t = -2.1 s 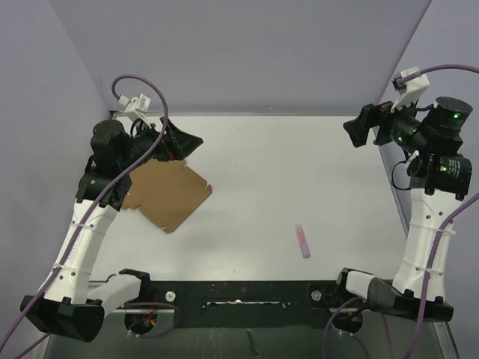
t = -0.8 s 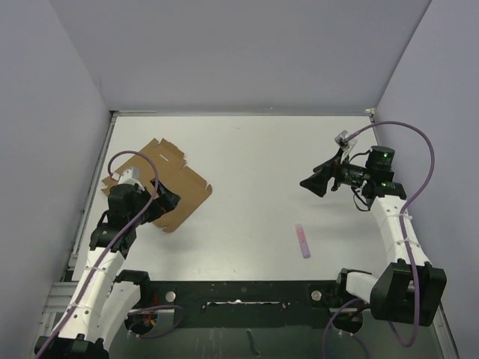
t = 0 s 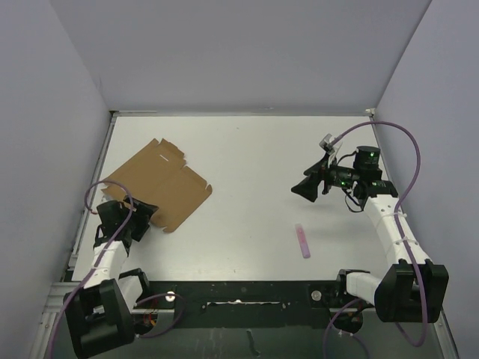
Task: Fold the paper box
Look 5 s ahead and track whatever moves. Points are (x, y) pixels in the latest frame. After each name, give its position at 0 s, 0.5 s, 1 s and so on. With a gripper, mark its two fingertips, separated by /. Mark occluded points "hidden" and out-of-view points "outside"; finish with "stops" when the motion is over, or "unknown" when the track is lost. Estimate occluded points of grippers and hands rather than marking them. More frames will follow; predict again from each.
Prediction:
brown cardboard box blank: (159, 184) (170, 182) (202, 182) (228, 189) (233, 195) (235, 197) (235, 198) (235, 195) stops
robot's left gripper: (147, 225)/(156, 208) (154, 211)/(155, 210) (183, 203)/(183, 203) (203, 206)/(203, 206) (206, 211)/(206, 211) (206, 213)/(207, 212) (206, 215)/(207, 214) (195, 211)/(202, 207) (174, 155)/(196, 160) (215, 136)/(226, 153) (232, 153)/(234, 159)
robot's right gripper: (292, 188)/(304, 172) (292, 188)/(305, 172) (290, 187)/(301, 175) (285, 190)/(294, 185) (276, 188)/(286, 189) (273, 185)/(281, 186) (272, 186)/(274, 186) (272, 179)/(272, 179) (273, 164)/(273, 164) stops

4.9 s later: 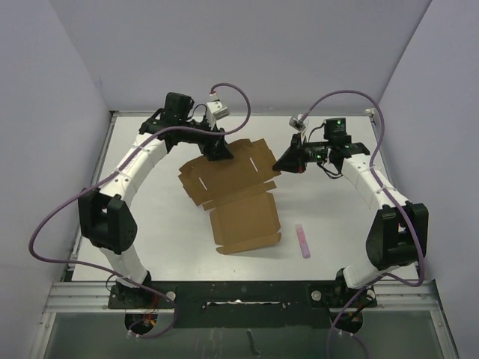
brown cardboard box blank: (236, 194) (238, 194) (222, 189) (217, 172) (212, 154) (219, 140) (230, 128) (231, 125) (226, 123) (225, 130) (249, 127)
robot's left gripper: (228, 146)/(233, 157) (233, 158)/(233, 159) (193, 170)/(194, 170) (183, 161)/(184, 161) (178, 152)/(178, 152) (192, 134)/(193, 134) (201, 124)/(201, 125) (201, 124)/(202, 125) (198, 121)/(199, 121) (198, 118)/(199, 119) (203, 113)/(204, 115)
robot's right gripper: (273, 167)/(273, 166) (273, 169)/(274, 165) (287, 169)/(293, 154) (278, 176)/(284, 170) (280, 169)/(284, 166) (285, 157)/(287, 157) (294, 136)/(291, 137) (301, 129)/(294, 132) (311, 133)/(308, 138) (294, 157)/(297, 148) (289, 158)/(294, 138)

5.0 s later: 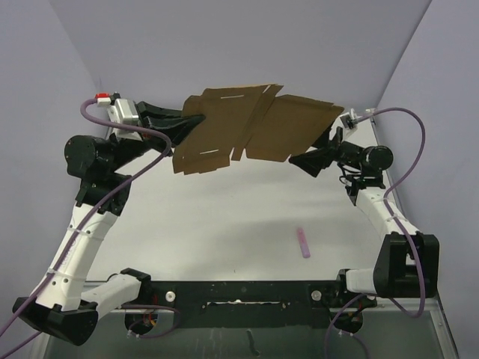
brown cardboard box blank: (251, 127) (258, 110) (253, 106) (239, 132) (233, 158) (231, 175) (232, 183) (234, 183) (234, 180) stops
robot's left gripper: (203, 112)/(204, 114) (195, 97)/(196, 99) (193, 99)/(195, 101) (159, 133)/(181, 150) (206, 128)/(216, 154) (224, 148)/(225, 153) (227, 154)/(227, 156) (219, 151)/(220, 153) (219, 151)/(219, 152) (219, 150)/(219, 151) (215, 150)/(217, 155)
robot's right gripper: (290, 157)/(294, 137) (302, 139)/(306, 119) (302, 134)/(303, 133) (281, 149)/(282, 147) (280, 170)/(280, 168) (282, 175)/(282, 173) (282, 177)/(283, 174) (284, 176)/(284, 164) (278, 174)/(279, 166) stops

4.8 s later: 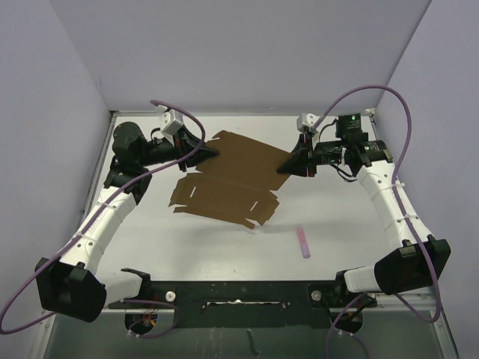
brown cardboard box blank: (234, 179) (241, 179) (240, 188) (240, 192) (239, 197) (239, 199) (239, 194) (239, 194) (243, 185) (253, 151) (264, 112)
robot's left gripper: (218, 150)/(219, 151) (182, 157)/(189, 164) (187, 163)/(191, 172) (194, 184)/(196, 195) (197, 185)/(199, 196) (201, 188)/(201, 202) (206, 189)/(206, 201) (207, 192)/(207, 194) (201, 179)/(203, 187) (142, 144)/(157, 147) (171, 148)/(172, 142)
robot's right gripper: (277, 170)/(277, 168) (284, 174)/(284, 172) (285, 173)/(285, 172) (287, 178)/(287, 177) (286, 181)/(285, 179) (285, 181)/(285, 180) (284, 182)/(284, 180) (283, 181)/(283, 179) (285, 176)/(284, 174) (304, 143)/(304, 141) (322, 112)/(322, 111)

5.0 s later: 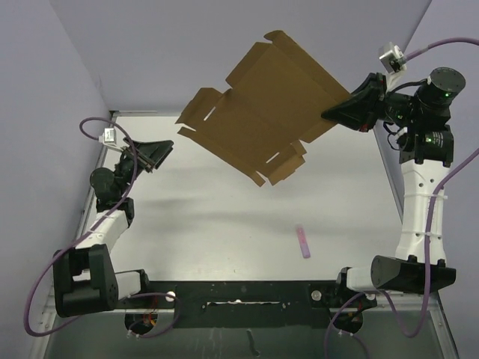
brown cardboard box blank: (265, 109) (266, 108) (266, 110) (266, 111) (266, 113) (266, 114) (267, 114) (269, 115) (249, 160) (252, 193) (252, 196)
robot's left gripper: (171, 146)/(171, 141) (180, 138)/(173, 133) (185, 137)/(178, 132) (188, 137)/(181, 133) (196, 142)/(190, 140) (199, 141)/(195, 140) (201, 141)/(200, 141) (197, 143)/(195, 143) (147, 154)/(155, 157) (172, 171)/(183, 173) (188, 190)/(196, 189)
robot's right gripper: (322, 112)/(322, 111) (324, 110)/(324, 109) (324, 111)/(324, 110) (324, 113)/(324, 111) (323, 114)/(323, 113) (323, 114)/(323, 113) (323, 115)/(323, 113) (323, 115)/(323, 114) (290, 151)/(291, 149) (285, 176)/(285, 175) (286, 177)/(286, 176)

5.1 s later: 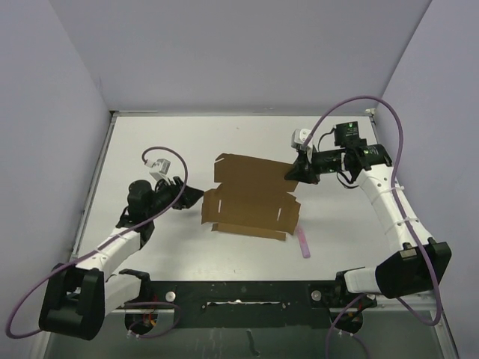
brown cardboard box blank: (252, 197) (249, 182) (251, 187) (252, 206) (251, 204) (250, 197) (247, 187) (244, 181) (244, 183) stops
robot's left gripper: (195, 191)/(203, 191) (197, 183)/(205, 184) (200, 183)/(208, 184) (198, 192)/(208, 194) (189, 202)/(204, 202) (203, 214)/(205, 214) (200, 194)/(201, 194) (198, 190)/(199, 190) (197, 194)/(198, 195) (192, 196)/(197, 198) (181, 198)/(189, 199)
robot's right gripper: (284, 177)/(284, 175) (280, 163)/(280, 161) (279, 168)/(279, 167) (280, 180)/(280, 178) (280, 179)/(280, 177) (280, 178)/(280, 176) (278, 166)/(278, 164) (274, 169)/(274, 168) (273, 171)/(273, 170) (273, 178)/(272, 177) (274, 176)/(274, 175)

